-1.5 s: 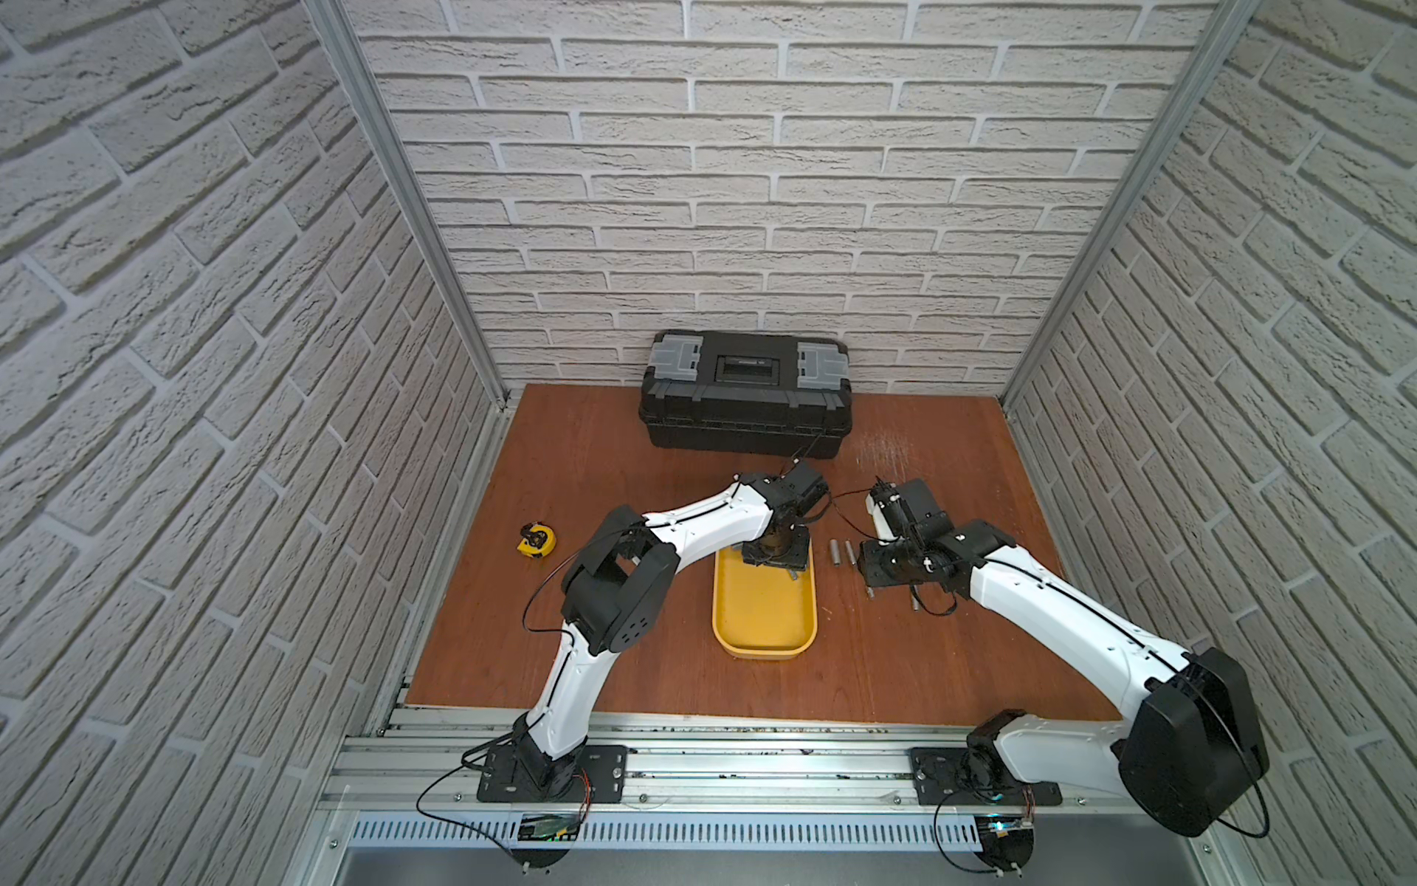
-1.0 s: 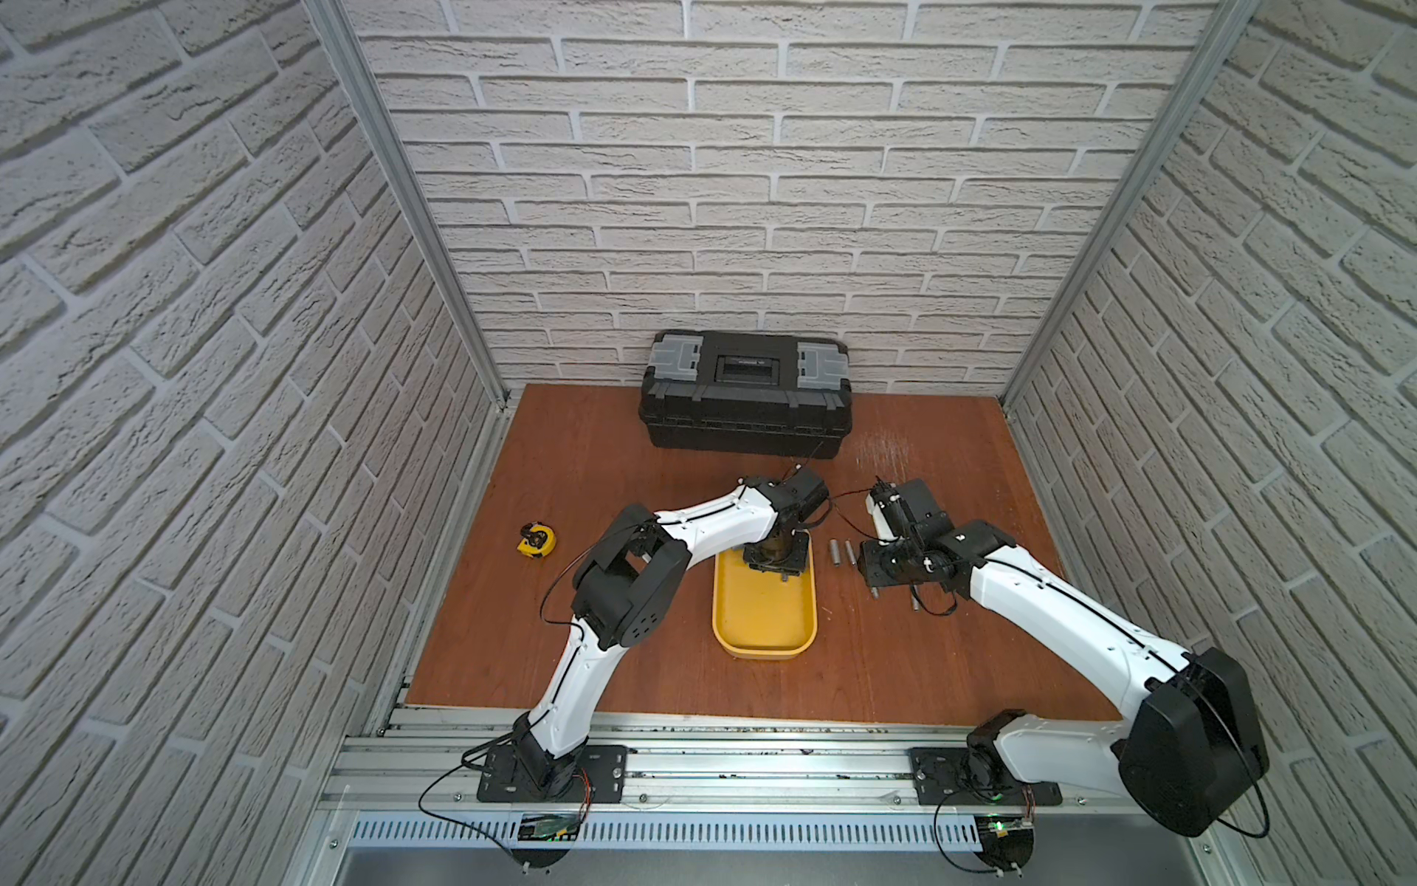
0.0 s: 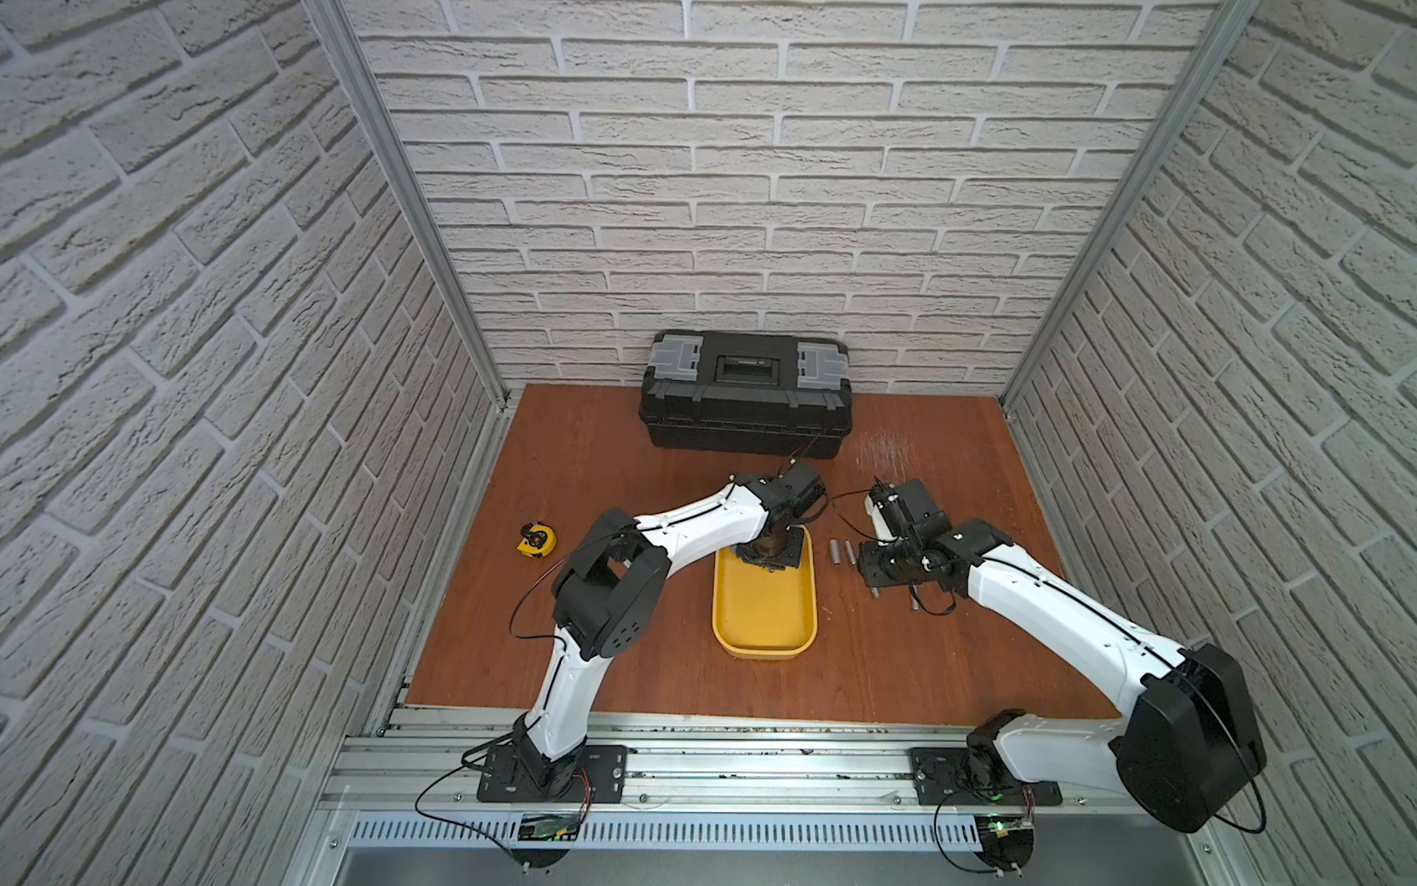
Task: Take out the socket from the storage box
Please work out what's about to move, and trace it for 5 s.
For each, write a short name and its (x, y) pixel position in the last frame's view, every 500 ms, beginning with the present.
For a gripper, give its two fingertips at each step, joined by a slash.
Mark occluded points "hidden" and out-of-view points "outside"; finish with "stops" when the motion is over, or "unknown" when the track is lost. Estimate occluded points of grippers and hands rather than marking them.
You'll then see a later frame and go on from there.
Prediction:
robot's left gripper: (772, 560)/(778, 561) (676, 533)/(684, 532) (647, 575)/(655, 573) (651, 582)/(663, 580) (641, 569)/(667, 564) (598, 561)/(646, 547) (580, 570)/(634, 550) (578, 576)/(632, 556) (577, 578)/(632, 557) (580, 573)/(634, 553) (599, 559)/(653, 542)
robot's right gripper: (860, 567)/(880, 565) (859, 568)/(879, 566) (859, 569)/(878, 567) (859, 569)/(878, 567) (845, 558)/(864, 555) (770, 548)/(787, 541) (753, 551)/(772, 542) (742, 552)/(766, 539) (742, 555)/(761, 544) (747, 534)/(768, 523) (834, 571)/(858, 565)

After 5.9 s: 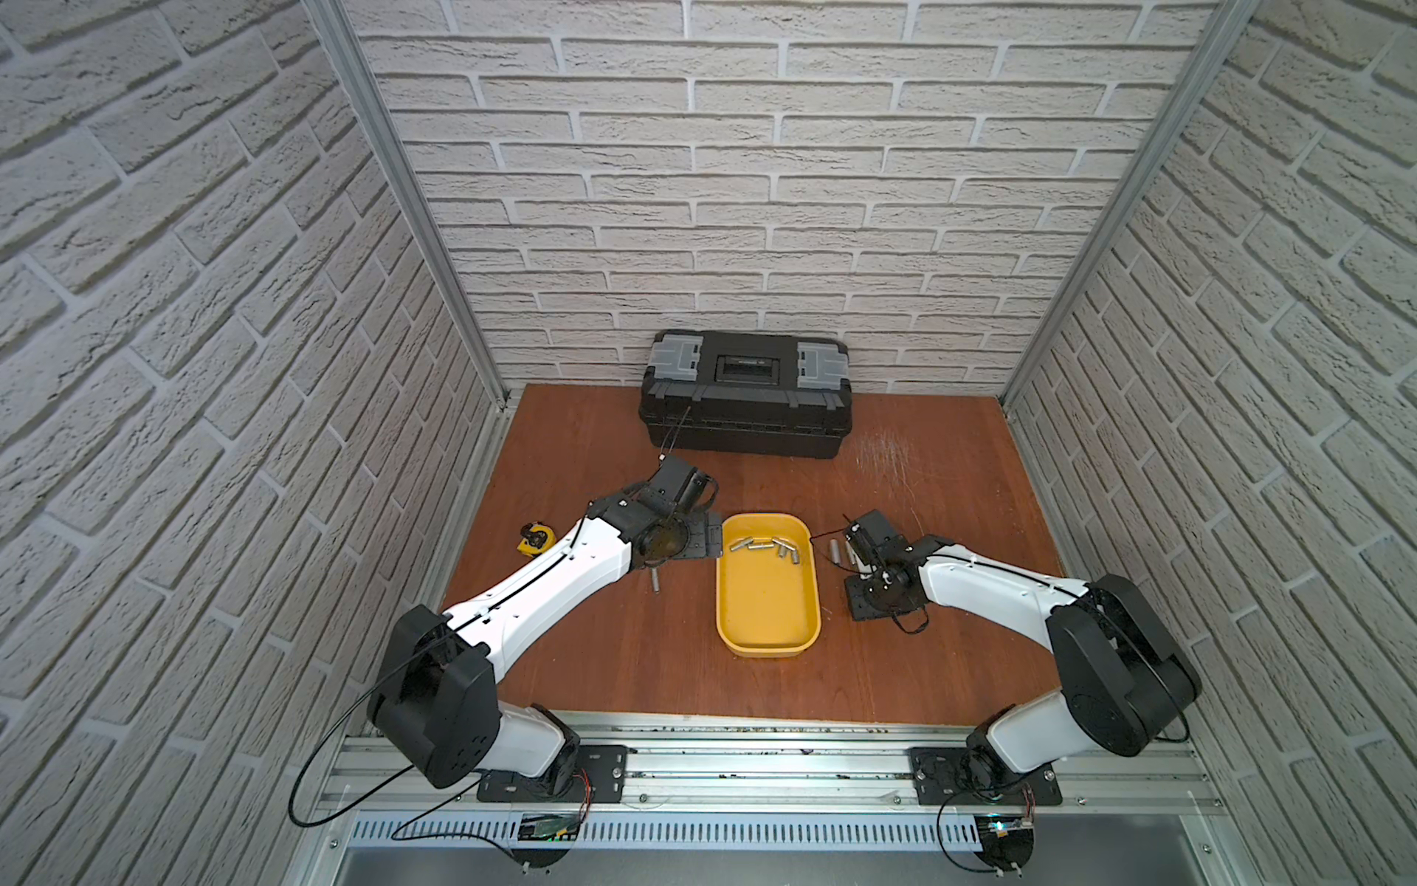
robot's left gripper: (660, 542)/(715, 538) (686, 530)/(739, 530) (736, 525)/(763, 531) (751, 532)/(770, 548) (759, 539)/(772, 557) (764, 545)/(771, 556) (769, 555)/(773, 559) (750, 495)/(756, 498) (630, 546)/(636, 546) (623, 586)/(629, 585) (625, 584)/(635, 583)
robot's right gripper: (852, 608)/(877, 604) (852, 603)/(883, 600) (868, 582)/(901, 580) (876, 588)/(910, 588) (878, 588)/(911, 588) (880, 590)/(913, 591) (878, 593)/(910, 593) (877, 593)/(908, 593) stops

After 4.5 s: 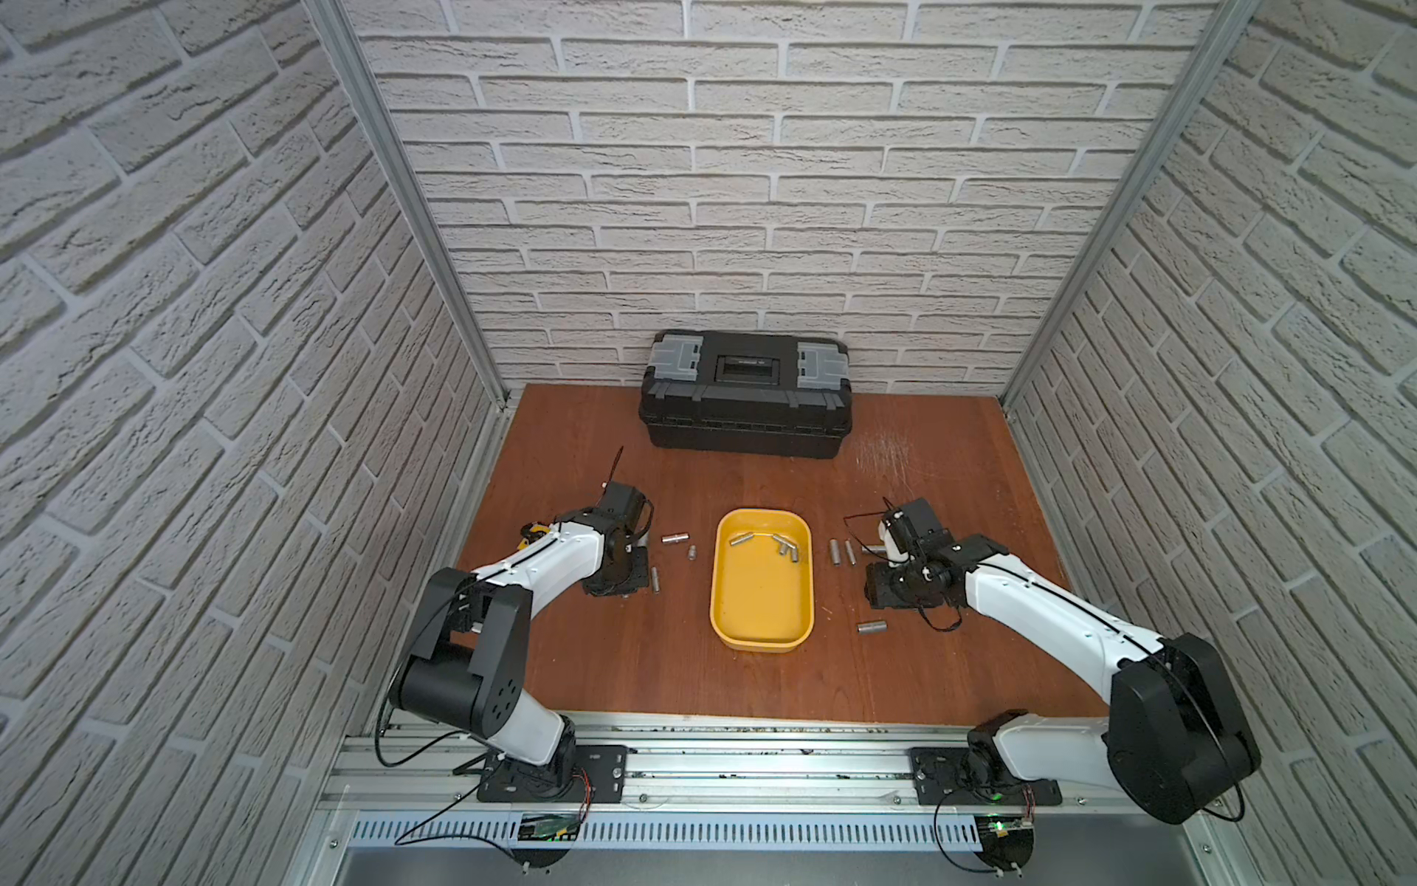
robot's left gripper: (623, 586)/(629, 585) (625, 584)/(635, 583) (613, 570)/(641, 565) (593, 563)/(646, 550) (589, 568)/(642, 552) (591, 575)/(644, 559) (591, 581)/(643, 565) (591, 582)/(643, 566) (592, 581)/(644, 564) (613, 551)/(664, 538) (634, 542)/(685, 534)
robot's right gripper: (867, 593)/(898, 593) (868, 593)/(898, 593) (861, 571)/(890, 570) (792, 535)/(817, 527) (768, 547)/(786, 542) (769, 551)/(786, 547) (771, 553)/(788, 550) (770, 553)/(778, 552) (767, 551)/(774, 549) (828, 518)/(836, 518) (861, 586)/(868, 586)

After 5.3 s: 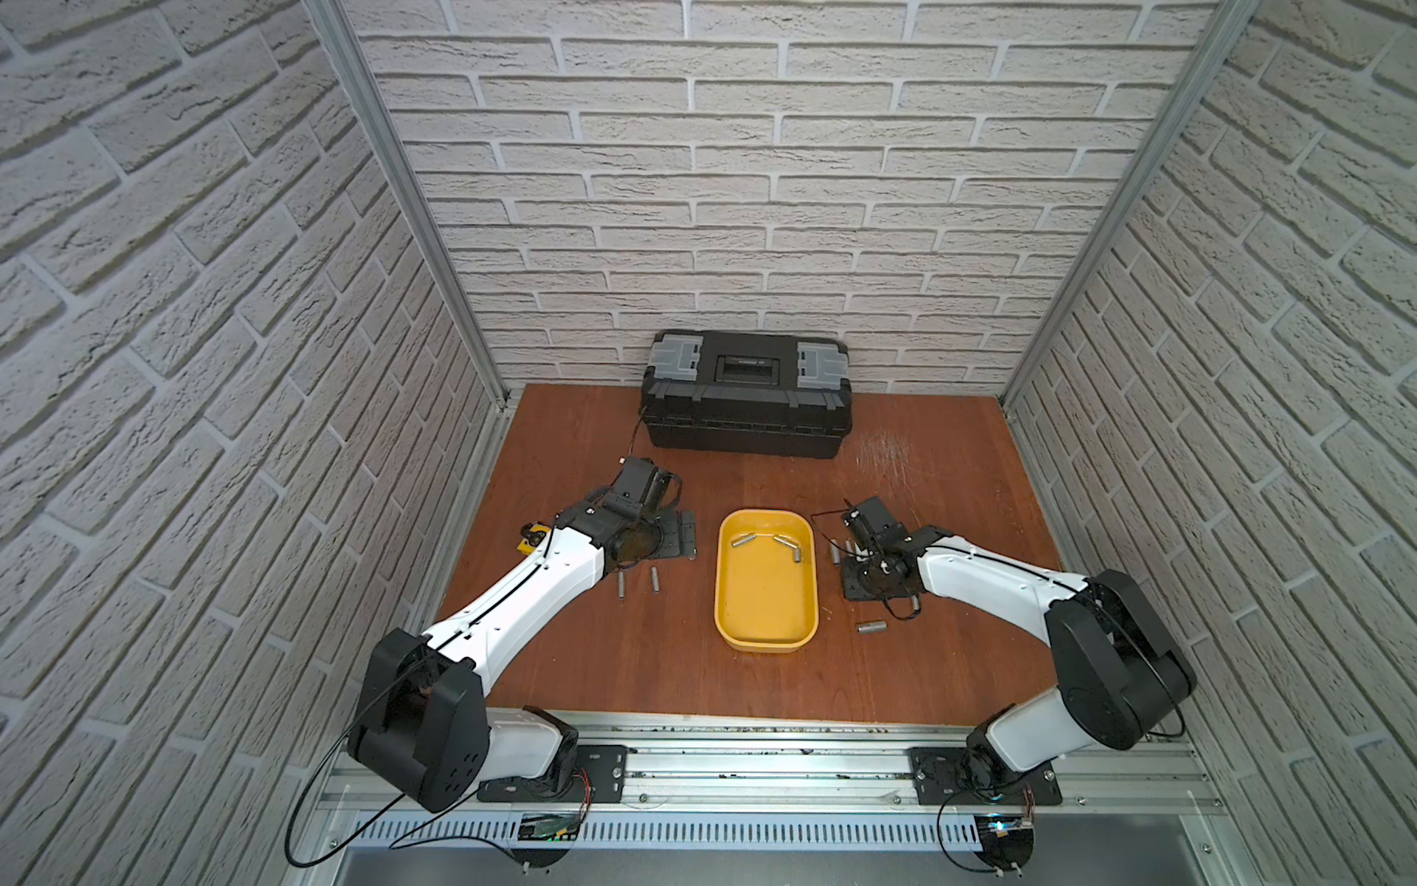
robot's left gripper: (640, 542)/(692, 536) (653, 539)/(705, 535) (685, 534)/(737, 536) (732, 538)/(777, 547) (761, 548)/(792, 557) (777, 551)/(803, 559) (786, 554)/(802, 559) (789, 555)/(795, 557) (759, 517)/(766, 519) (670, 563)/(677, 563) (676, 576)/(682, 576)
robot's right gripper: (852, 587)/(859, 587) (848, 589)/(855, 589) (848, 590)/(859, 590) (858, 577)/(871, 577) (870, 573)/(884, 573) stops

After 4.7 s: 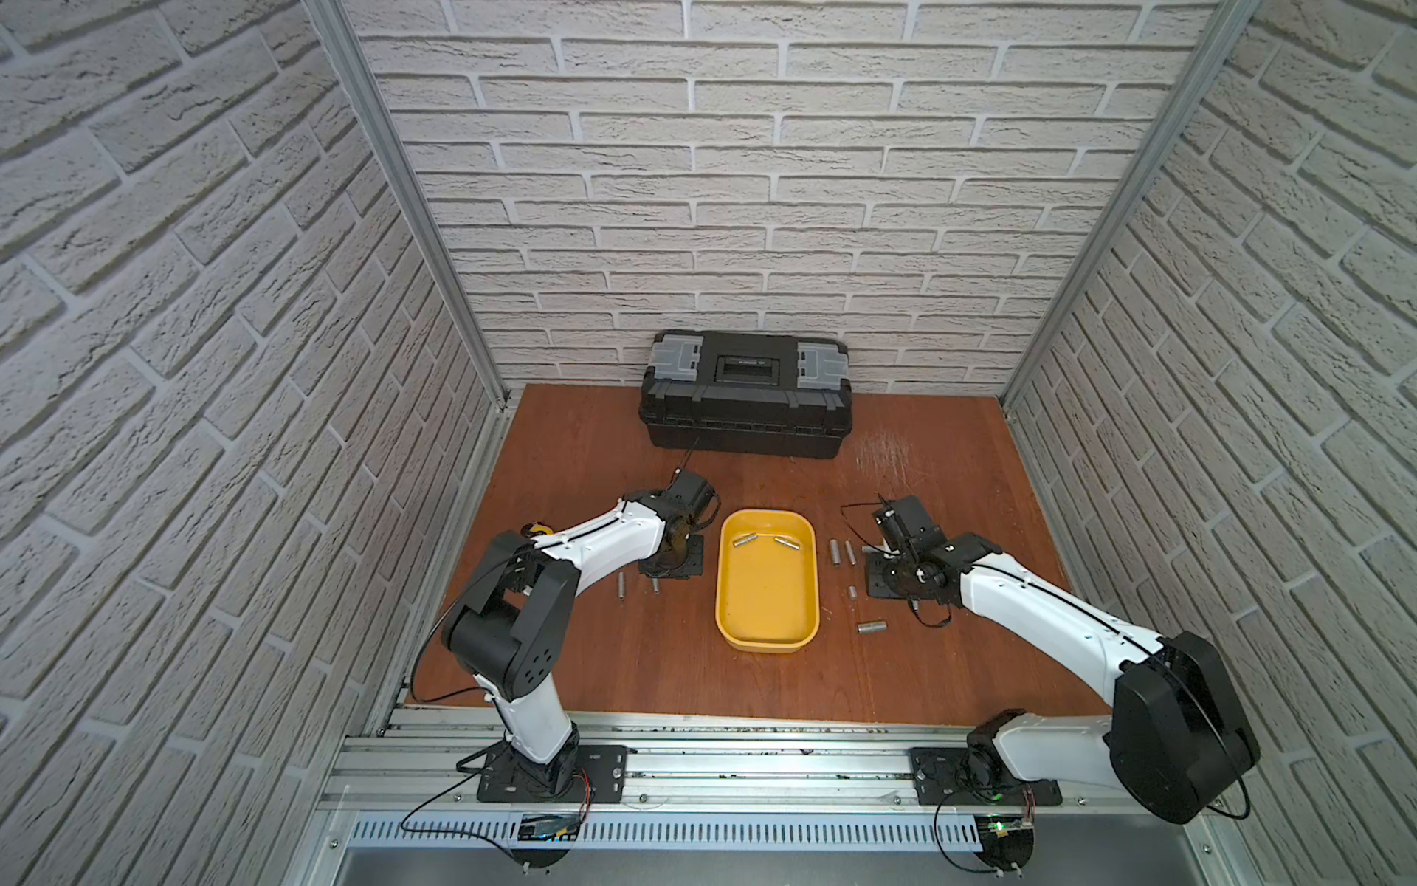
robot's left gripper: (674, 570)/(681, 571) (674, 576)/(684, 576) (662, 567)/(688, 567) (624, 544)/(658, 538) (605, 566)/(638, 558) (605, 571)/(638, 562) (605, 572)/(638, 563) (608, 565)/(641, 557) (625, 551)/(658, 545) (640, 546)/(674, 542) (650, 544)/(684, 541)
robot's right gripper: (872, 580)/(886, 581) (872, 580)/(886, 581) (856, 560)/(873, 560) (769, 539)/(793, 531) (735, 543)/(762, 533) (732, 542)/(756, 532) (734, 539)/(753, 531) (753, 543)/(773, 535) (833, 554)/(857, 551) (888, 602)/(913, 604) (901, 620)/(926, 625)

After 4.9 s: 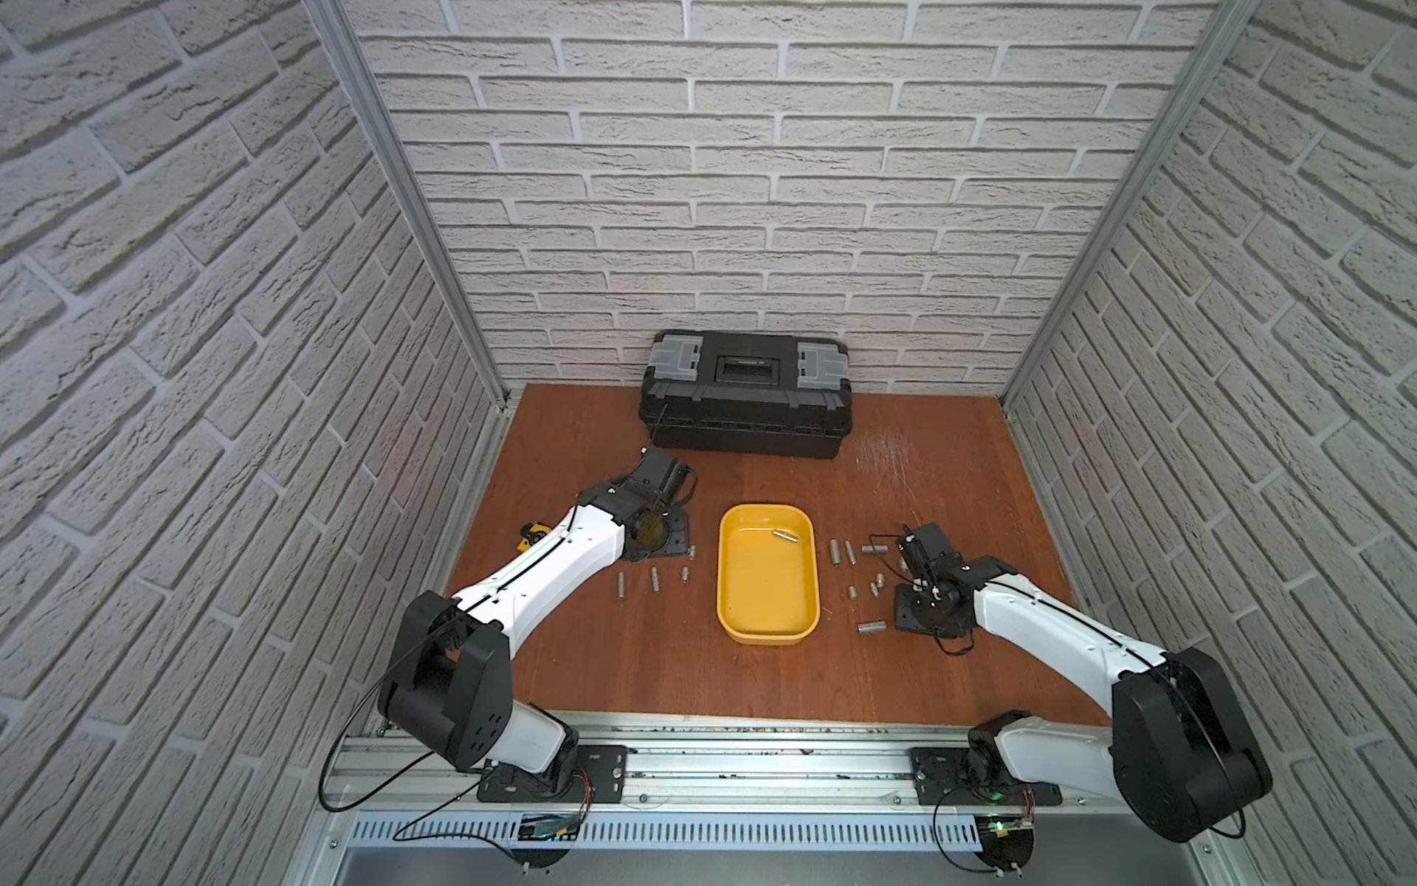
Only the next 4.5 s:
robot's left gripper: (649, 544)/(682, 541) (666, 542)/(700, 542) (702, 544)/(737, 547) (737, 539)/(773, 546) (757, 541)/(791, 551) (765, 539)/(797, 552) (769, 537)/(801, 549) stops

